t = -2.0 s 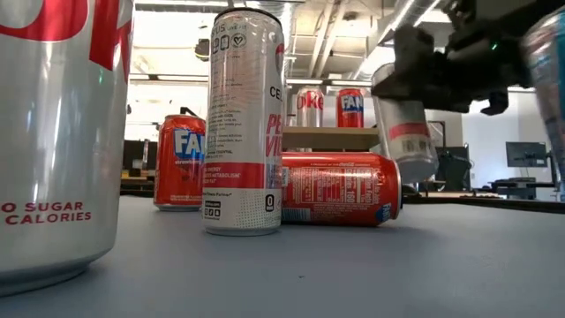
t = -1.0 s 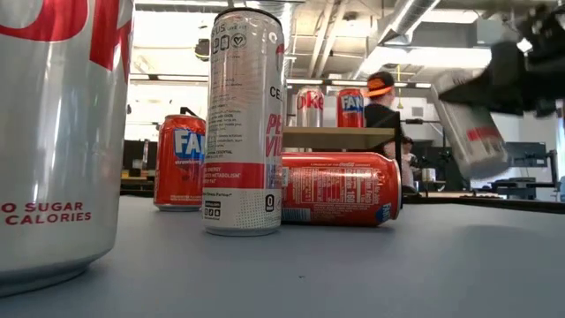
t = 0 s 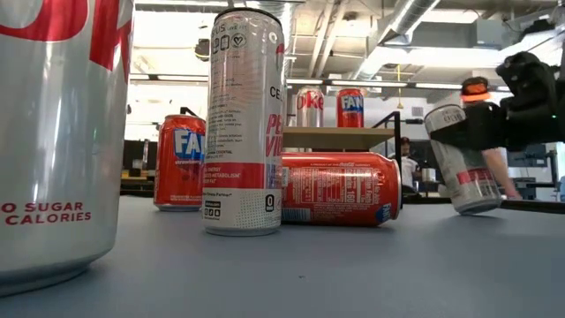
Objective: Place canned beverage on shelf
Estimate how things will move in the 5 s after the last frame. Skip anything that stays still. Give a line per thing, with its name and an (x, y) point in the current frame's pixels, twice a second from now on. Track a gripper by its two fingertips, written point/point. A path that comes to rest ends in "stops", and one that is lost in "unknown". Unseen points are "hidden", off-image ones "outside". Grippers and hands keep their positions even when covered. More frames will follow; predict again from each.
white Celsius peach can: (463, 159) (462, 157) (461, 155) (463, 154) (468, 152) (491, 146) (488, 144) (494, 147) (499, 151) stops
robot's right gripper: (436, 133)/(452, 132) (432, 135)/(450, 135) (439, 132)/(454, 133) (443, 143)/(457, 143) (445, 144)/(459, 137) (476, 124)/(488, 123) (470, 104)/(480, 112) (475, 106)/(485, 114) (478, 61)/(489, 67) (471, 24)/(491, 39) (451, 43)/(463, 52)

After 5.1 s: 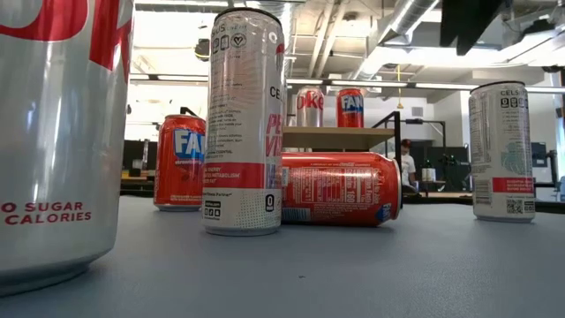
white Celsius peach can: (501, 152) (501, 152) (501, 152) (501, 152) (500, 152) (495, 151) (489, 151) (478, 150) (448, 147) (422, 140) (400, 145)
robot's right gripper: (449, 47)/(461, 55) (490, 72)/(502, 76) (486, 73)/(499, 78) (486, 77)/(494, 83) (498, 106)/(506, 109) (496, 106)/(503, 111) (500, 105)/(489, 111) (492, 103)/(456, 109) (470, 106)/(427, 102) (442, 97)/(399, 89) (427, 97)/(376, 87)

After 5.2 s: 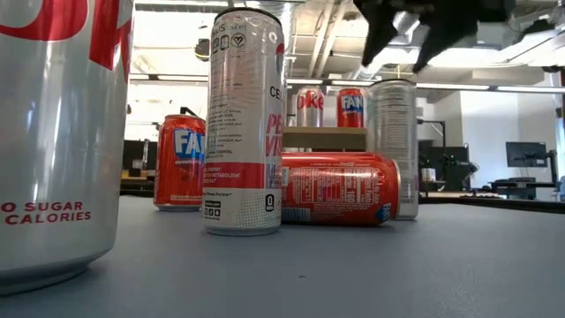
white Celsius peach can: (392, 149) (392, 149) (392, 149) (392, 149) (392, 149) (390, 149) (388, 149) (386, 149) (384, 148) (377, 147) (374, 147)
robot's left gripper: outside outside (355, 31)/(346, 16) (366, 72)/(366, 59) (364, 89)/(362, 75) (363, 93)/(360, 77) (370, 115)/(369, 102) (380, 87)/(373, 66) (374, 103)/(368, 85) (376, 100)/(370, 82) (373, 107)/(367, 88)
robot's right gripper: (406, 71)/(363, 65) (414, 12)/(408, 33) (463, 27)/(465, 43) (471, 31)/(477, 53) (413, 81)/(435, 94) (398, 100)/(422, 104) (400, 97)/(422, 102) (388, 91)/(409, 98) (385, 92)/(407, 99) (363, 84)/(384, 94) (370, 66)/(387, 78)

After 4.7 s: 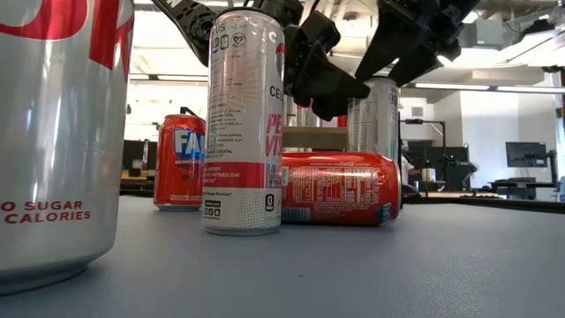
white Celsius peach can: (373, 147) (374, 147) (352, 149) (330, 151) (313, 153) (307, 152) (300, 152) (300, 152) (298, 152) stops
robot's left gripper: (375, 103)/(369, 85) (373, 110)/(370, 93) (353, 126)/(373, 115) (303, 132)/(331, 122) (306, 81)/(336, 77) (273, 118)/(303, 112) (282, 112)/(317, 105) (294, 104)/(329, 98) (289, 90)/(323, 86) (270, 28)/(299, 18) outside
robot's right gripper: (358, 80)/(379, 90) (395, 59)/(411, 74) (420, 52)/(436, 73) (424, 48)/(439, 71) (420, 50)/(436, 71) (419, 60)/(434, 78) (418, 59)/(434, 78) (418, 59)/(434, 78) (418, 61)/(433, 79) (388, 57)/(409, 72) (299, 99)/(331, 105)

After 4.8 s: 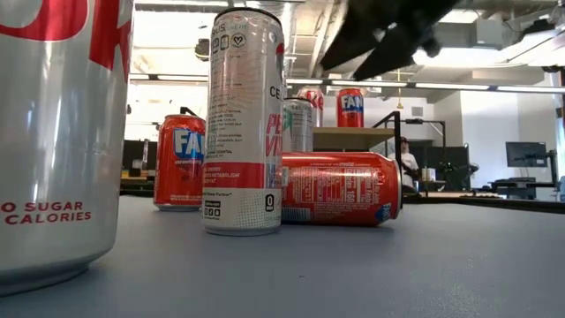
white Celsius peach can: (294, 153) (294, 153) (289, 151) (301, 141) (315, 136) (329, 139) (335, 145) (350, 152) stops
robot's right gripper: (324, 69)/(352, 78) (280, 122)/(314, 125) (267, 140)/(288, 141) (274, 133)/(285, 134) (307, 100)/(305, 112) (319, 117)/(314, 124) (317, 119)/(313, 127) (321, 122)/(316, 132) (324, 105)/(320, 115) (334, 61)/(342, 79) (366, 52)/(382, 65)

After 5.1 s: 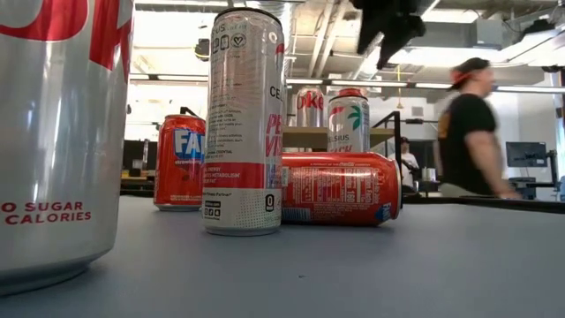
white Celsius peach can: (349, 153) (349, 153) (349, 153) (349, 153) (349, 153) (353, 151) (346, 121) (321, 74) (321, 70) (328, 79) (335, 90)
robot's right gripper: (358, 53)/(375, 68) (338, 81)/(356, 93) (332, 89)/(351, 101) (336, 108)/(355, 115) (335, 118)/(353, 125) (339, 124)/(350, 128) (339, 94)/(344, 101) (317, 28)/(314, 37) (316, 45)/(314, 50) (329, 59)/(326, 61) (339, 68)/(336, 71)

